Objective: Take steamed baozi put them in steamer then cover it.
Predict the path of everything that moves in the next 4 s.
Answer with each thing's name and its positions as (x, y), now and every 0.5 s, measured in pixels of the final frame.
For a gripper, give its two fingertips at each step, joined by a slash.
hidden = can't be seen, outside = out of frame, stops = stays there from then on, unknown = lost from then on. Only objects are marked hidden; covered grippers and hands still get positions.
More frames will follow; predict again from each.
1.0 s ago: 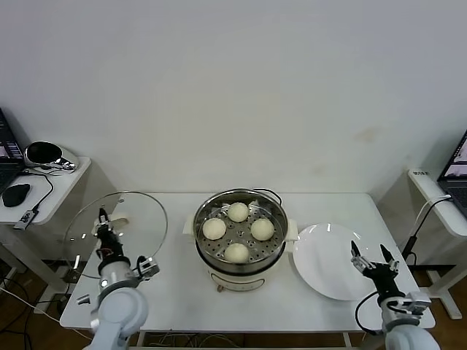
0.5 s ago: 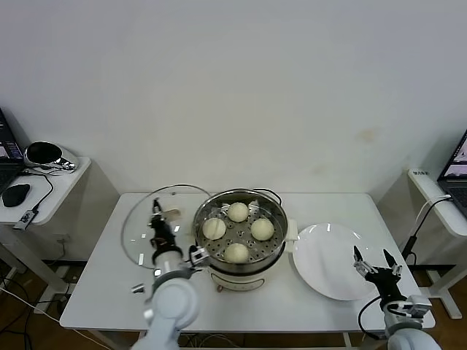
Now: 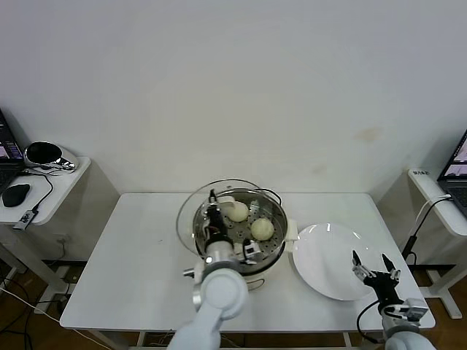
glass lid with white handle: (223, 221) (235, 224) (239, 226) stops
robot's left gripper: (208, 191)/(209, 193) (233, 191)/(233, 192) (236, 195)/(236, 197) (236, 197)/(236, 199) (236, 198)/(236, 200) (241, 194)/(242, 206) (246, 193)/(248, 215) (216, 192)/(227, 214) (153, 218)/(183, 233)
robot's right gripper: (386, 257)/(358, 252) (384, 257)/(356, 252) (379, 256)/(352, 252) (380, 257)/(352, 252) (379, 257)/(352, 253) (379, 257)/(352, 253) (380, 258)/(353, 253) (377, 257)/(350, 254) (357, 260)/(330, 260)

